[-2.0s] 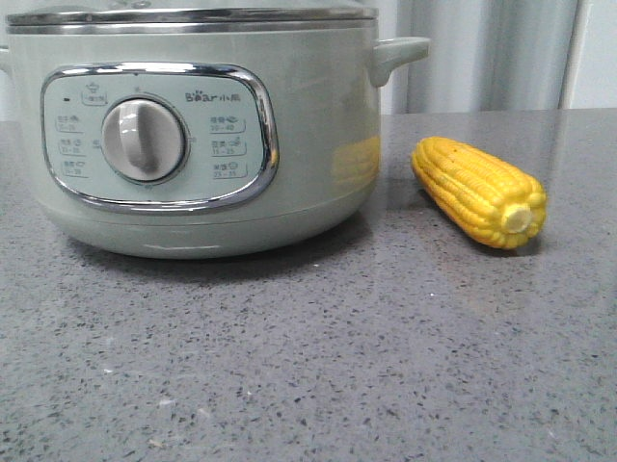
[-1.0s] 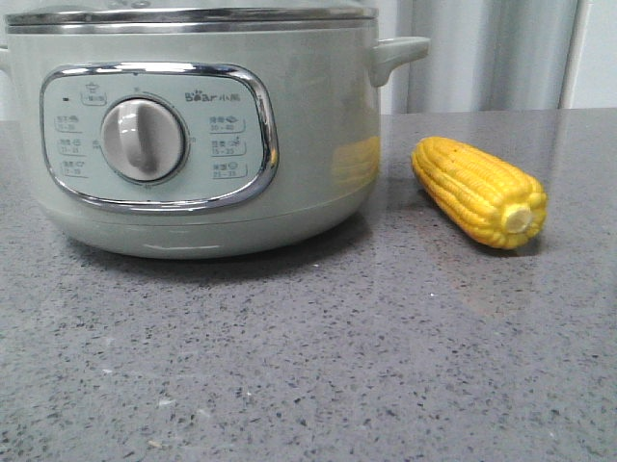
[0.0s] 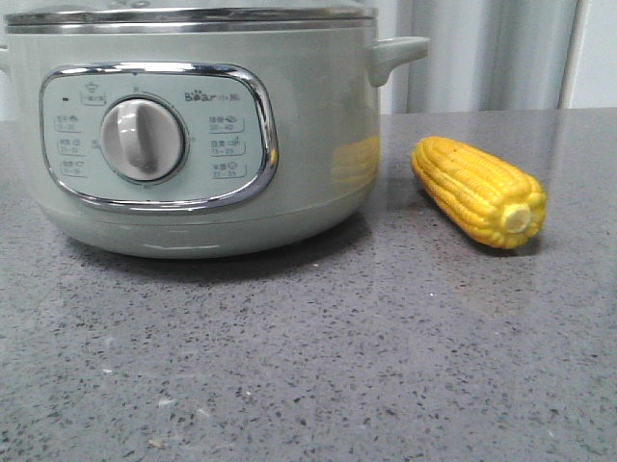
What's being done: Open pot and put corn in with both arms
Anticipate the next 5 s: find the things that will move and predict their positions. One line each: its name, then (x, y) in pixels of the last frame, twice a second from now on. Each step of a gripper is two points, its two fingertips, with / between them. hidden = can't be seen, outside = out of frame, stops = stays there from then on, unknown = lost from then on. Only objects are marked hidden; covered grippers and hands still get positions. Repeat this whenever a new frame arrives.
glass pot lid: (191, 13) (191, 13) (191, 13) (191, 13) (191, 13) (190, 11) hidden hidden hidden (10, 183) (11, 190)

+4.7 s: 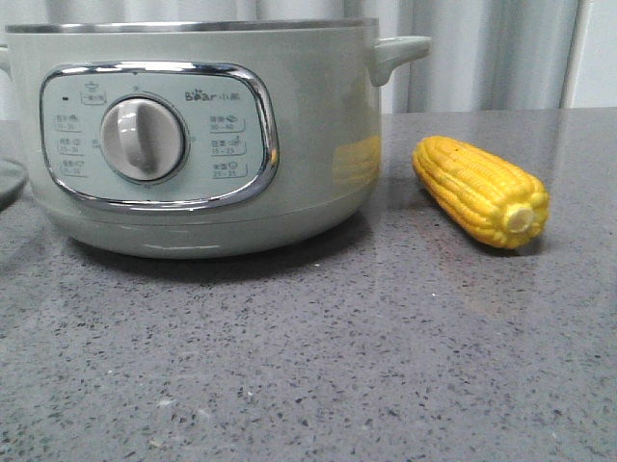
glass pot lid: (10, 183) (12, 196) (14, 209) (15, 218) stops
yellow corn cob: (479, 192) (479, 192) (479, 192) (479, 192) (479, 192) (479, 192) (478, 192) (495, 179) hidden (244, 7) (235, 11)
right gripper: outside outside outside outside outside (517, 113)/(598, 117) (440, 182)/(521, 182) (479, 187)/(545, 175) outside outside (189, 23)/(278, 19)

